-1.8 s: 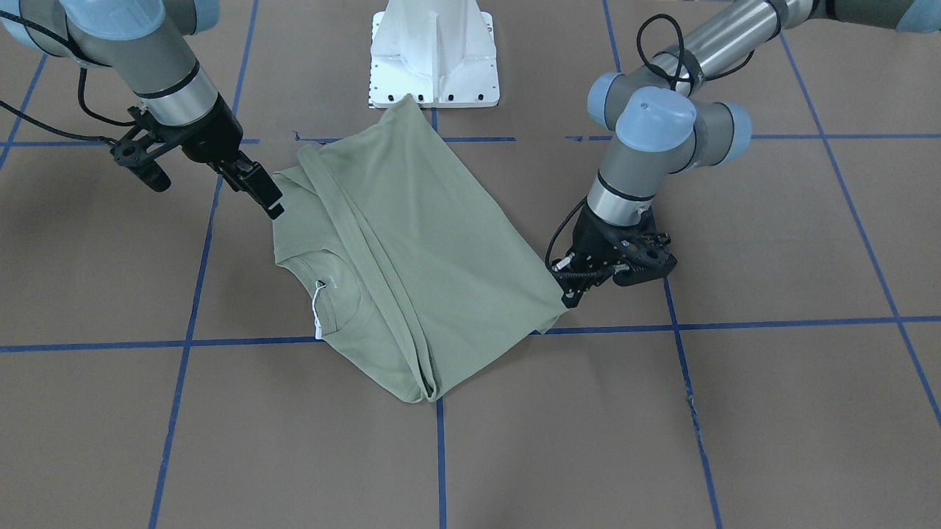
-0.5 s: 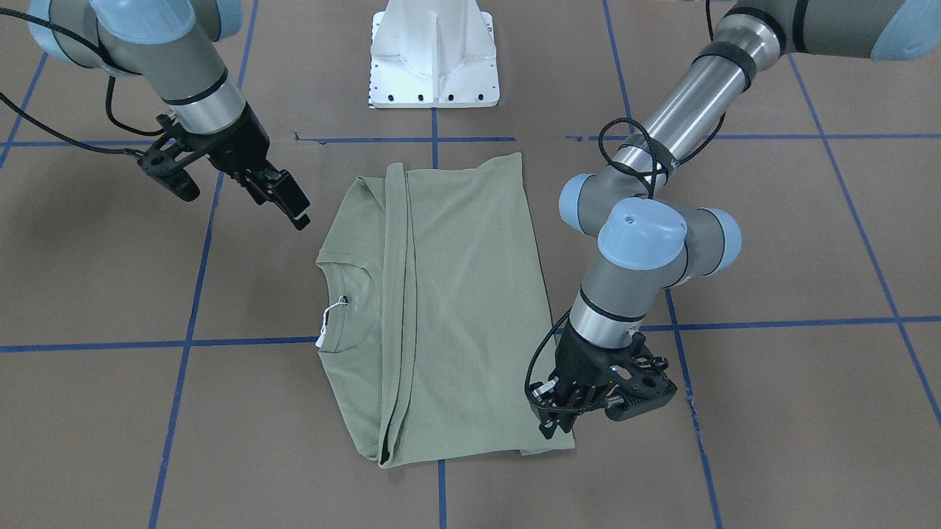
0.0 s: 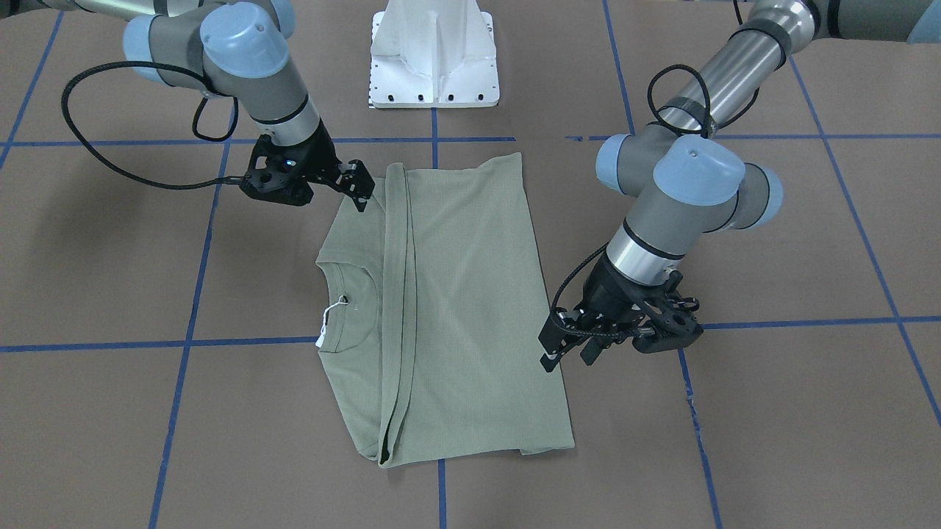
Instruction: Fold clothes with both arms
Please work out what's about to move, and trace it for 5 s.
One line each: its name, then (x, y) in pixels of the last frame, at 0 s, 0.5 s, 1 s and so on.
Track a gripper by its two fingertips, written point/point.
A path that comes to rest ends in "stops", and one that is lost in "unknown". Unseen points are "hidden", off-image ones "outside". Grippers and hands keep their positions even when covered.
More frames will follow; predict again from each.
robot's left gripper: (583, 364)/(546, 369) (597, 354)/(561, 360) (607, 352)/(572, 357) (610, 350)/(576, 355) (610, 349)/(576, 355) (611, 348)/(577, 353) (610, 348)/(577, 352) stops
robot's right gripper: (362, 209)/(313, 201) (402, 183)/(352, 185) (416, 186)/(369, 193) (413, 179)/(368, 186) (411, 177)/(366, 184) (403, 177)/(359, 183) (354, 172)/(308, 178) (326, 159)/(278, 165) (369, 200)/(319, 210) (395, 229)/(360, 234) (389, 231)/(368, 233)

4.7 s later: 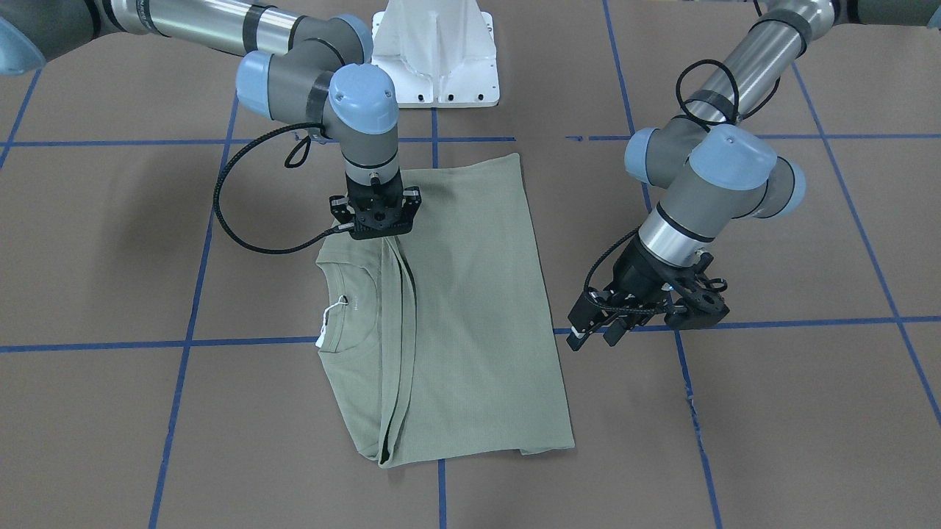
robot's left gripper: (606, 344)/(572, 348) (606, 344)/(572, 348) (605, 343)/(571, 347) (605, 343)/(571, 347) (604, 342)/(570, 347) (603, 342)/(570, 347) (603, 342)/(569, 346) (602, 341)/(568, 345) (602, 341)/(568, 345) (601, 337)/(567, 341) (551, 247)/(523, 250)
robot's right gripper: (394, 230)/(366, 234) (379, 232)/(376, 232) (369, 228)/(369, 228) (350, 215)/(350, 215) (368, 211)/(337, 211) (386, 199)/(341, 185) (386, 197)/(352, 179) (380, 198)/(349, 179) (374, 193)/(352, 179) (367, 181)/(364, 180) (362, 174)/(359, 172)

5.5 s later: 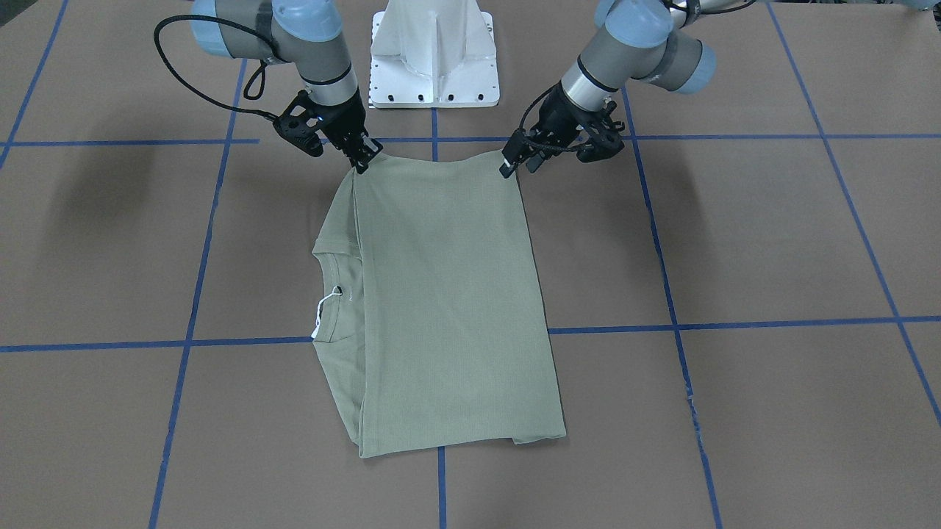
olive green T-shirt: (437, 303) (437, 303) (437, 303) (437, 303) (429, 281) (420, 258) (417, 259) (418, 282) (419, 304) stops
robot's left gripper: (526, 170)/(502, 175) (519, 150)/(494, 155) (516, 156)/(495, 160) (504, 158)/(503, 158) (502, 138)/(502, 138) (500, 94)/(499, 94) (493, 176)/(492, 176) (510, 265)/(509, 266) (527, 327)/(524, 328) (573, 365)/(534, 374) (678, 374)/(622, 369)
robot's right gripper: (363, 171)/(360, 170) (364, 170)/(361, 168) (363, 170)/(360, 169) (364, 170)/(361, 168) (357, 143)/(355, 142) (353, 109)/(351, 107) (338, 179)/(336, 177) (340, 271)/(337, 269) (346, 337)/(343, 335) (311, 404)/(272, 391) (179, 434)/(118, 422)

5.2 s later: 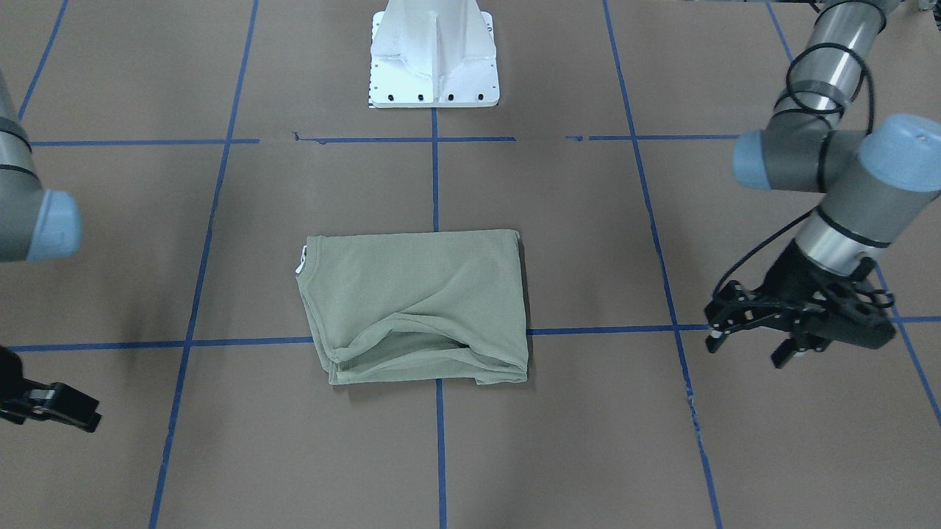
robot's left gripper: (765, 365)/(704, 351) (935, 327)/(860, 304) outside/(932, 260) outside outside outside outside stops
robot's right gripper: (104, 426)/(39, 418) outside outside outside outside outside outside outside outside outside outside

